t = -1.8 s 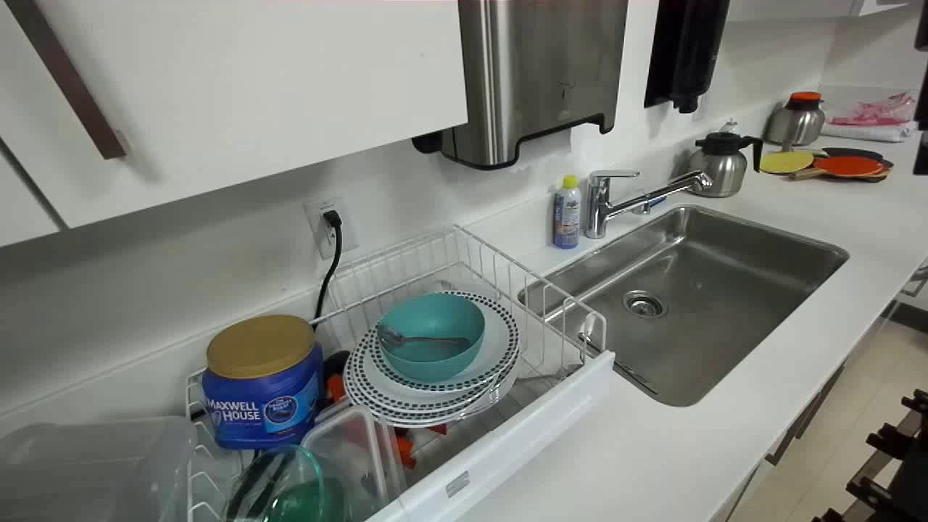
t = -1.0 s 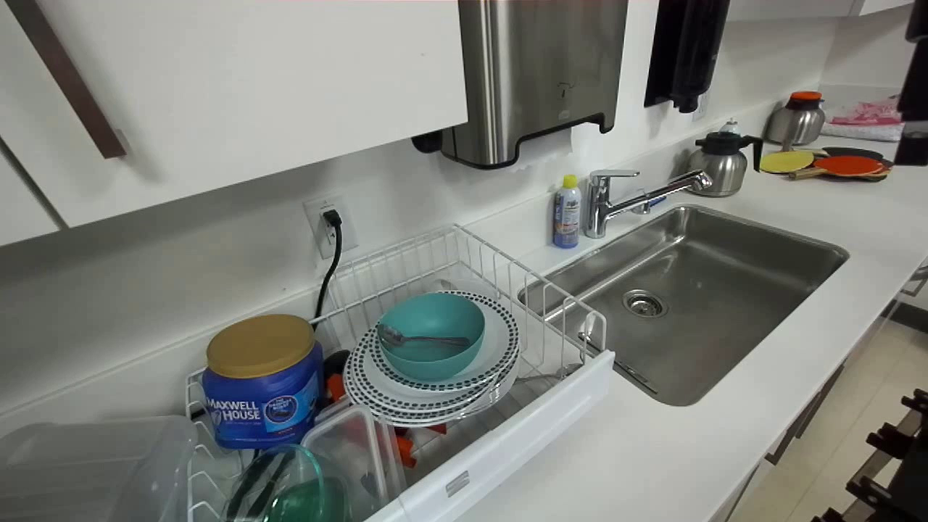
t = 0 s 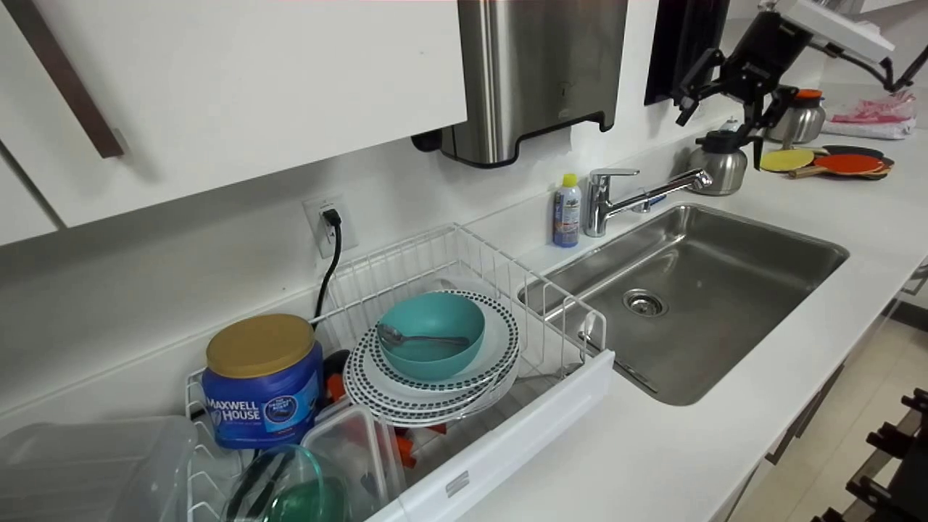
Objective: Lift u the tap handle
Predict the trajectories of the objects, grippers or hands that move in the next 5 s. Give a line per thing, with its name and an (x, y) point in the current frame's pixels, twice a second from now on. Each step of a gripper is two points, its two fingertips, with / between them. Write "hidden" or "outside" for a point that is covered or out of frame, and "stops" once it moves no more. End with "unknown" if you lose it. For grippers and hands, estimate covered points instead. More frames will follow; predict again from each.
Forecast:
gripper: (727, 148)/(681, 127) (724, 175)/(680, 154) (714, 173)/(673, 147) (682, 184)/(659, 148) (673, 188)/(667, 150) (662, 195)/(659, 157) (659, 190)/(657, 152) (643, 184)/(645, 147) (656, 176)/(656, 141) (646, 192)/(641, 159) (644, 194)/(640, 161)

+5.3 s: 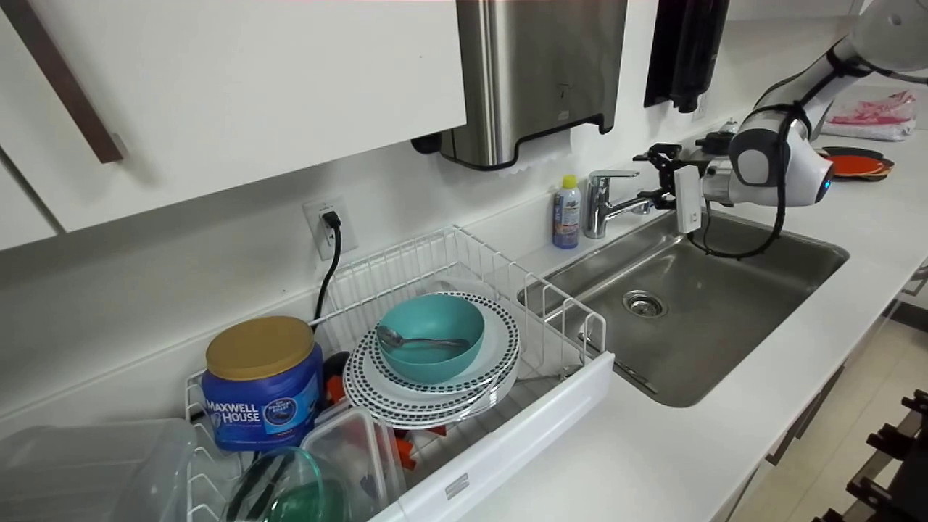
gripper: (641, 195)/(635, 162) (638, 186)/(632, 154) (636, 178)/(631, 146) (636, 180)/(630, 149) (634, 178)/(627, 147) (629, 178)/(622, 148) (623, 170)/(620, 158) (623, 167)/(622, 164) stops

